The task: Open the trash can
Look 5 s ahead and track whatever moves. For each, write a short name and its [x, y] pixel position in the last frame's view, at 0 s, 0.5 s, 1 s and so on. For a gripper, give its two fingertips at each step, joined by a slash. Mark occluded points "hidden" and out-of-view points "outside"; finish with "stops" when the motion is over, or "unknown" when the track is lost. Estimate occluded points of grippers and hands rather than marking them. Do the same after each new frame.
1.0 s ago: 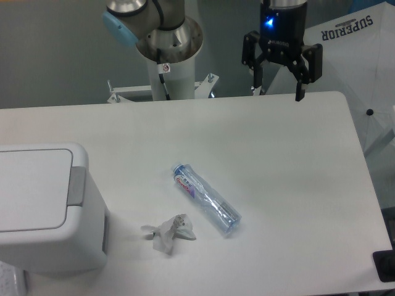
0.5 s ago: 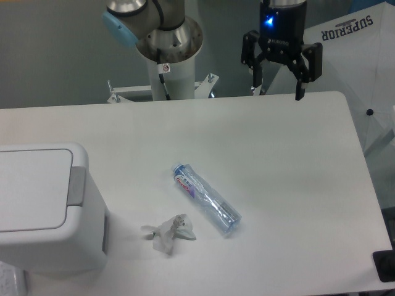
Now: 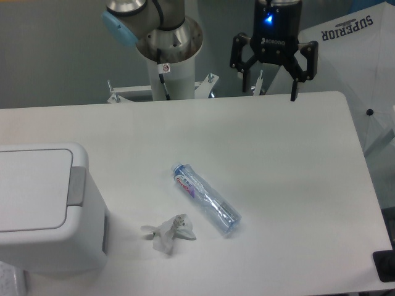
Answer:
gripper: [293, 99]/[248, 91] [261, 112]/[213, 108] [215, 145]/[166, 141] [173, 172]/[123, 167] [142, 186]/[91, 185] [134, 192]/[85, 192] [134, 193]/[86, 194] [132, 194]/[84, 195] [132, 196]/[85, 197] stops

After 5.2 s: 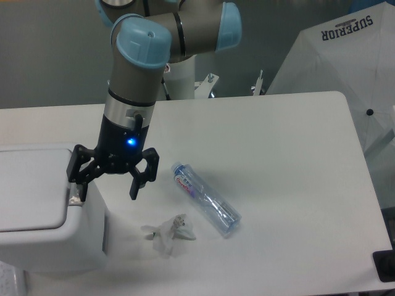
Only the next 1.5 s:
gripper: [131, 198]/[84, 200] [131, 198]/[84, 200] [145, 195]/[92, 196] [196, 182]/[141, 183]

